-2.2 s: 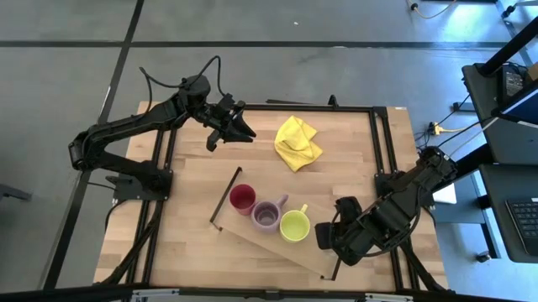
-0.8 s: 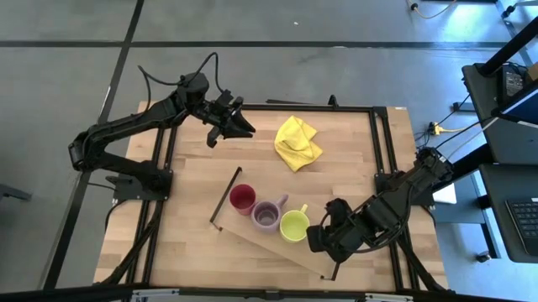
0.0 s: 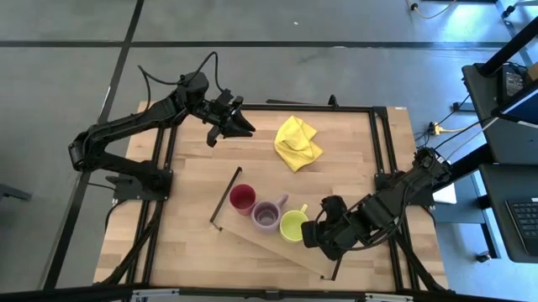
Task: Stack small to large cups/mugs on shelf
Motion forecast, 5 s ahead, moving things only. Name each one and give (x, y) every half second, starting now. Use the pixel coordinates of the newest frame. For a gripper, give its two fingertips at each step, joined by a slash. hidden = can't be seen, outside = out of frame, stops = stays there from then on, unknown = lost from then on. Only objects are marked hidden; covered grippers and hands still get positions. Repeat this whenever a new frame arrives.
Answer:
yellow-green mug: (295, 225) (295, 225) (295, 225) (295, 225) (295, 225) (296, 227) (297, 231) (298, 230) (300, 226) (304, 222) (307, 220)
robot's right gripper: (320, 235)/(321, 235) (318, 242)/(320, 241) (313, 231)/(317, 231) (312, 223)/(315, 223) (308, 227)/(312, 226) (309, 227)/(313, 226) (311, 227)/(312, 227) (310, 227)/(313, 226) (312, 221)/(315, 221) (315, 223)/(317, 223) (325, 216)/(328, 215)

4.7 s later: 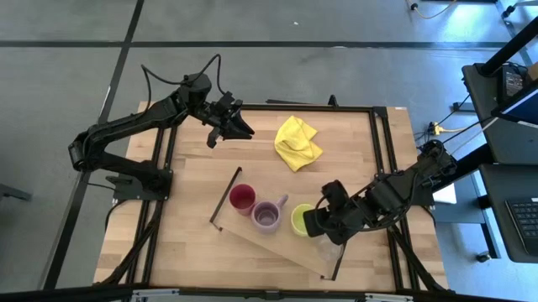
yellow-green mug: (306, 221) (307, 220) (307, 220) (304, 223) (300, 227) stops
robot's right gripper: (316, 222)/(319, 221) (328, 213)/(331, 212) (322, 202)/(324, 202) (310, 206)/(310, 206) (306, 210)/(306, 210) (319, 207)/(319, 207) (319, 231)/(320, 231) (316, 246)/(316, 246) (314, 248)/(314, 248) (319, 242)/(319, 242) (319, 237)/(319, 237)

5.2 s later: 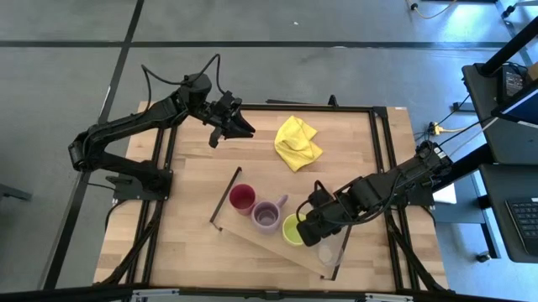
clear plastic cup: (330, 252) (330, 252) (330, 252) (330, 252) (330, 252) (330, 252) (330, 252) (328, 248) (327, 244) (326, 242) (325, 239)
robot's right gripper: (317, 234)/(317, 234) (316, 224)/(316, 224) (316, 224)/(316, 224) (326, 217)/(327, 217) (350, 242)/(350, 242) (336, 267)/(336, 267) (331, 280)/(332, 280) (329, 271)/(329, 271) (328, 263)/(328, 263) (325, 261)/(326, 261) (323, 252)/(324, 252)

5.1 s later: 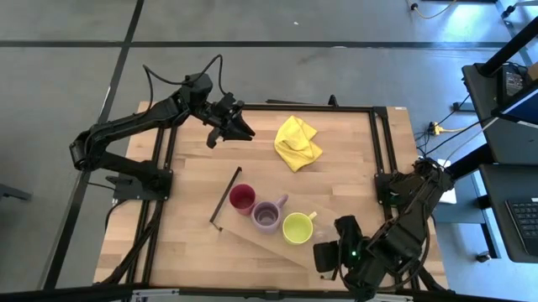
robot's left gripper: (254, 135)/(252, 139) (248, 128)/(243, 132) (234, 126)/(229, 127) (170, 117)/(166, 122) (177, 146)/(173, 151) (203, 142)/(202, 145) (212, 146)/(212, 148) stops
robot's right gripper: (323, 253)/(324, 253) (322, 186)/(322, 186) (289, 211)/(289, 209) (277, 180)/(276, 179) (343, 158)/(342, 157) (364, 167)/(363, 166) (342, 179)/(341, 178) (338, 182)/(338, 181) stops

